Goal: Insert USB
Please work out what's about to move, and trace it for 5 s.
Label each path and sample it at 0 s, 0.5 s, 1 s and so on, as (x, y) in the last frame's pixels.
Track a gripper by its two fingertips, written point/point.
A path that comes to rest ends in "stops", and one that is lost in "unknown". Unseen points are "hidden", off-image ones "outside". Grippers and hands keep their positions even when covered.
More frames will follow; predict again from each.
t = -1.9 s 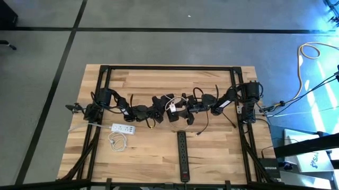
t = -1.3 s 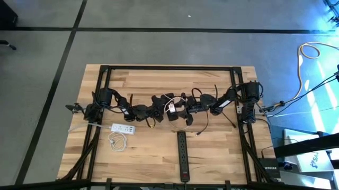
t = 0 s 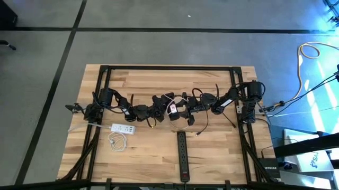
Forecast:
robot's right gripper: (173, 113)/(172, 108) (173, 112)/(172, 108) (173, 114)/(172, 108) (173, 115)/(172, 107) (173, 114)/(172, 105) (173, 111)/(172, 101) (175, 112)/(173, 103) (174, 107)/(173, 100) (174, 109)/(172, 102) (175, 108)/(173, 97) (173, 111)/(172, 100)

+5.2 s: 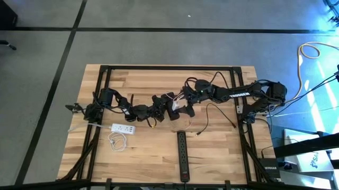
white USB charger: (175, 106) (176, 106) (176, 107) (176, 107) (175, 108) (175, 109) (175, 110) (175, 110) (174, 111) stops
robot's right gripper: (174, 111)/(172, 101) (175, 112)/(173, 106) (175, 111)/(173, 107) (174, 112)/(173, 107) (173, 111)/(173, 105) (172, 114)/(172, 109) (173, 117)/(172, 111) (171, 117)/(171, 112) stops

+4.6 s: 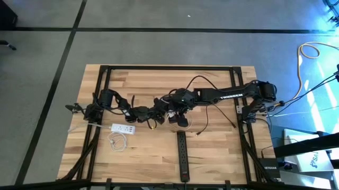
black power socket tower: (171, 109) (171, 109) (171, 109) (171, 109) (171, 109) (171, 109) (171, 109) (172, 109) (173, 107) (172, 103) (171, 98)
white USB charger: (172, 113) (173, 113) (174, 112) (175, 112) (175, 112) (174, 112) (174, 113) (174, 112) (174, 107) (171, 96) (171, 87)
thin white USB cable: (179, 118) (179, 118) (179, 118) (179, 118) (179, 118) (179, 118) (179, 118) (179, 117) (180, 113) (185, 114) (188, 113)
robot's left gripper: (172, 102)/(171, 106) (171, 101)/(171, 105) (171, 101)/(171, 105) (171, 101)/(171, 105) (171, 101)/(171, 105) (171, 101)/(172, 105) (171, 101)/(172, 105) (171, 101)/(172, 105) (171, 98)/(173, 104) (170, 94)/(174, 102) (173, 96)/(175, 104)
robot's right gripper: (170, 121)/(169, 115) (172, 119)/(171, 113) (172, 120)/(171, 114) (173, 119)/(172, 114) (172, 119)/(172, 114) (170, 121)/(169, 115) (170, 121)/(169, 115) (173, 121)/(172, 112) (175, 112)/(174, 103) (179, 107)/(180, 98) (183, 102)/(184, 94)

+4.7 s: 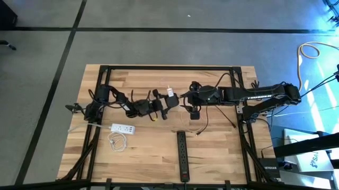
black power socket tower: (172, 101) (171, 97) (168, 92) (166, 88) (164, 80) (165, 85) (164, 85) (159, 102) (160, 86) (163, 86) (163, 86)
white USB charger: (170, 92) (171, 83) (168, 79) (166, 74) (163, 66) (166, 73) (165, 72) (161, 88) (161, 75) (163, 74) (163, 73)
thin white USB cable: (188, 114) (189, 112) (187, 107) (185, 101) (183, 89) (184, 96) (183, 95) (182, 106) (180, 92) stops
robot's left gripper: (172, 96)/(175, 104) (172, 94)/(173, 102) (169, 93)/(169, 99) (167, 87)/(168, 94) (165, 80)/(166, 86) (165, 84)/(166, 91) (165, 80)/(166, 89) (161, 97)/(156, 102) (158, 79)/(160, 89) (157, 76)/(159, 86) (159, 87)/(160, 98)
robot's right gripper: (180, 105)/(181, 96) (184, 102)/(185, 94) (186, 108)/(187, 100) (185, 118)/(183, 111) (185, 120)/(182, 113) (184, 118)/(182, 111) (184, 120)/(181, 108) (190, 130)/(184, 119) (188, 127)/(184, 114) (191, 125)/(189, 112) (198, 129)/(197, 115)

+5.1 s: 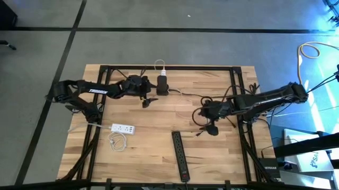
robot's left gripper: (156, 88)/(157, 99) (152, 92)/(151, 104) (149, 107)/(149, 120) (148, 108)/(149, 120) (147, 107)/(148, 120) (147, 107)/(148, 120) (147, 107)/(148, 120) (147, 108)/(148, 121) (147, 108)/(148, 121) (147, 107)/(148, 120) (153, 91)/(155, 103)
robot's right gripper: (201, 131)/(200, 118) (208, 139)/(209, 126) (197, 139)/(197, 125) (189, 138)/(189, 123) (189, 137)/(189, 123) (190, 137)/(189, 123) (191, 138)/(191, 123) (192, 138)/(191, 123) (191, 137)/(191, 123) (191, 137)/(191, 122) (182, 124)/(184, 109)

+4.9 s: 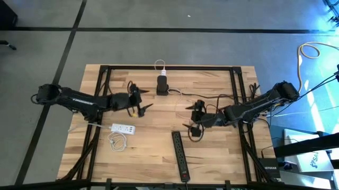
black power socket tower: (163, 85) (163, 85) (167, 84) (173, 92) (176, 96) stops
white USB charger: (163, 73) (163, 73) (169, 71) (171, 80) (172, 85) stops
thin white USB cable: (179, 95) (179, 95) (182, 90) (187, 93) stops
robot's left gripper: (149, 92)/(153, 104) (156, 85)/(157, 95) (163, 82)/(165, 92) (168, 92)/(169, 101) (173, 107)/(171, 117) (166, 100)/(167, 111) (164, 98)/(166, 108) (164, 110)/(164, 121) (148, 118)/(148, 131) (114, 127)/(118, 138) (108, 132)/(112, 143)
robot's right gripper: (183, 125)/(185, 110) (182, 127)/(183, 112) (183, 133)/(181, 117) (183, 133)/(181, 117) (183, 133)/(181, 118) (184, 132)/(182, 117) (184, 132)/(182, 117) (185, 132)/(184, 118) (180, 135)/(178, 120) stops

